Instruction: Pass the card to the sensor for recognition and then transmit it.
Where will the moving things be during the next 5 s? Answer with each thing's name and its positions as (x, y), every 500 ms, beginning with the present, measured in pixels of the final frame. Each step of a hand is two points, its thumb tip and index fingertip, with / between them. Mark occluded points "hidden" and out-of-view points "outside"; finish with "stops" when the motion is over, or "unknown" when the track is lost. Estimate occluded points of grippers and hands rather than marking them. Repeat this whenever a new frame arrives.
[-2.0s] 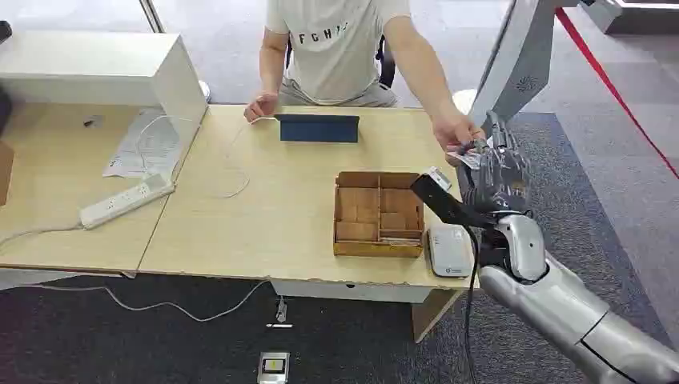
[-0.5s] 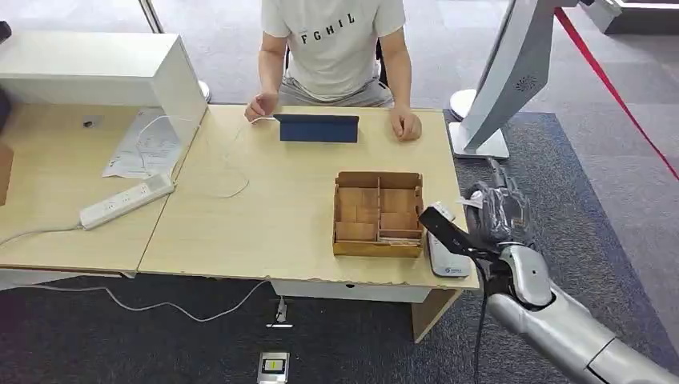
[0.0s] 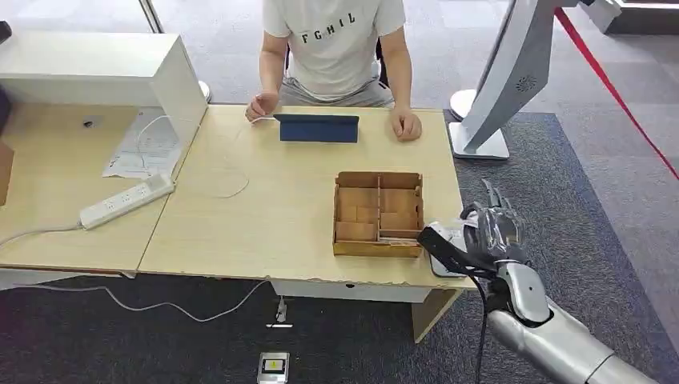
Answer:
white ID card: (467, 222) (459, 230) (454, 238) (454, 247) (458, 261) (460, 242) (461, 185) (457, 139) (431, 141) (405, 142) (390, 136)
robot hand: (464, 217)/(473, 206) (455, 225)/(466, 213) (451, 233)/(462, 221) (449, 245)/(458, 232) (453, 259)/(462, 247) (455, 241)/(462, 228) (462, 187)/(464, 171) (461, 147)/(459, 126) (431, 161)/(432, 130) (401, 174)/(404, 134) (379, 179)/(394, 127)
human hand on the right: (397, 133)/(404, 138) (398, 133)/(404, 138) (398, 133)/(404, 138) (398, 133)/(404, 138) (397, 133)/(403, 138) (399, 124)/(407, 134) (407, 99)/(418, 123) (411, 82)/(425, 116) (402, 99)/(414, 123) (394, 117)/(403, 130) (388, 122)/(396, 128)

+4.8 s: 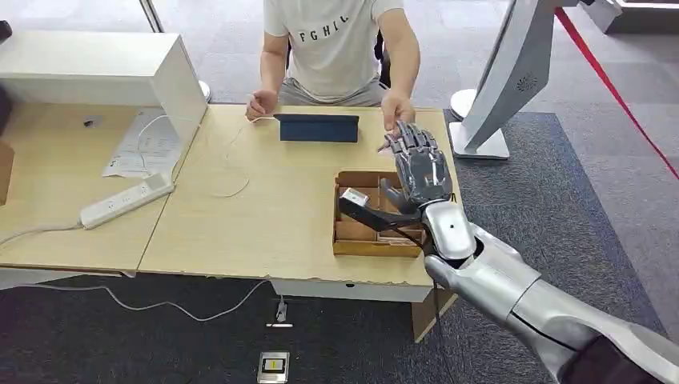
white ID card: (389, 143) (390, 126) stops
robot hand: (383, 182)/(387, 136) (373, 173)/(403, 114) (382, 188)/(413, 130) (379, 223)/(403, 160) (369, 260)/(386, 192) (376, 270)/(382, 202) (387, 265)/(383, 199) (384, 262)/(377, 199) (387, 259)/(380, 199) (387, 257)/(383, 200) (383, 265)/(390, 207)
human hand on the right: (388, 127)/(397, 135) (388, 114)/(396, 119) (381, 111)/(390, 122) (375, 117)/(387, 133) (374, 122)/(387, 138) stops

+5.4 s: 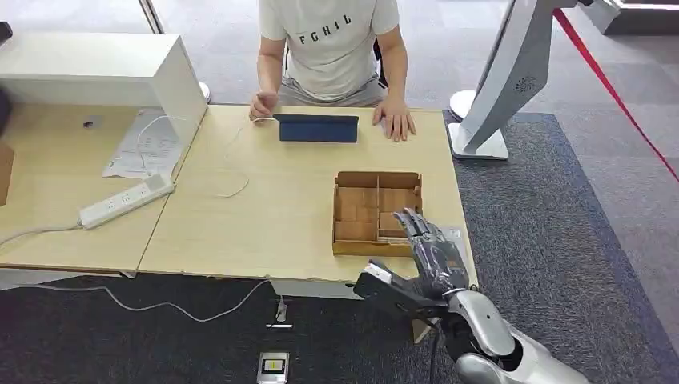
robot hand: (380, 270)/(396, 213) (381, 273)/(391, 212) (381, 275)/(386, 210) (383, 277)/(383, 211) (385, 279)/(383, 215) (387, 276)/(384, 213) (385, 271)/(383, 209) (387, 266)/(386, 207) (398, 263)/(400, 206) stops

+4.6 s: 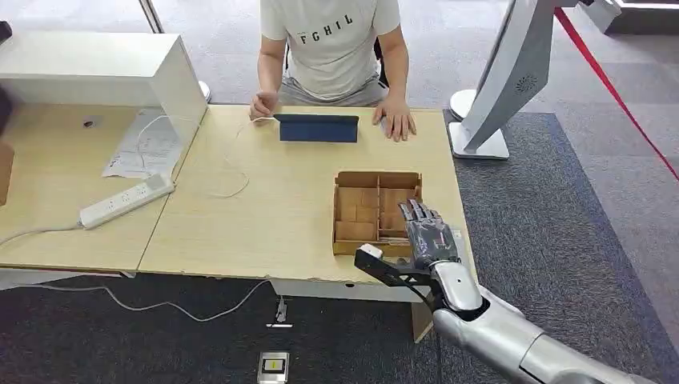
robot hand: (400, 262)/(401, 205) (400, 262)/(402, 206) (398, 266)/(397, 209) (397, 256)/(399, 208) (397, 246)/(401, 208) (394, 232)/(399, 207) (393, 234)/(397, 209) (387, 220)/(391, 192) (385, 199)/(390, 169) (385, 176)/(389, 144) (375, 154)/(378, 122)
human hand on the right: (373, 123)/(388, 138) (373, 123)/(388, 138) (373, 123)/(388, 138) (373, 123)/(388, 138) (373, 123)/(388, 138) (373, 123)/(388, 138) (373, 123)/(388, 138) (373, 123)/(388, 138) (375, 113)/(389, 128) (377, 101)/(391, 115) (366, 116)/(380, 128)

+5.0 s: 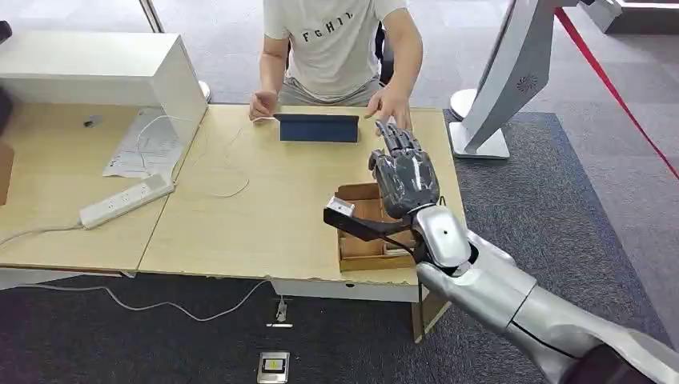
thin beige card: hidden hidden (405, 109) (395, 118) (389, 123) (384, 124) (378, 121) (384, 120) (387, 118) (395, 115) (410, 110)
robot hand: (375, 154)/(378, 122) (381, 149)/(386, 120) (378, 162)/(396, 118) (445, 155)/(464, 110) (578, 180)/(599, 151) outside outside outside outside outside outside
human hand on the right: (366, 116)/(380, 128) (375, 134)/(387, 139) (387, 119)/(397, 123) (391, 110)/(399, 116) (393, 115)/(400, 121) (387, 115)/(394, 120) (377, 116)/(382, 123) (383, 114)/(389, 122) (385, 112)/(393, 122) (392, 111)/(399, 119) (403, 109)/(411, 115)

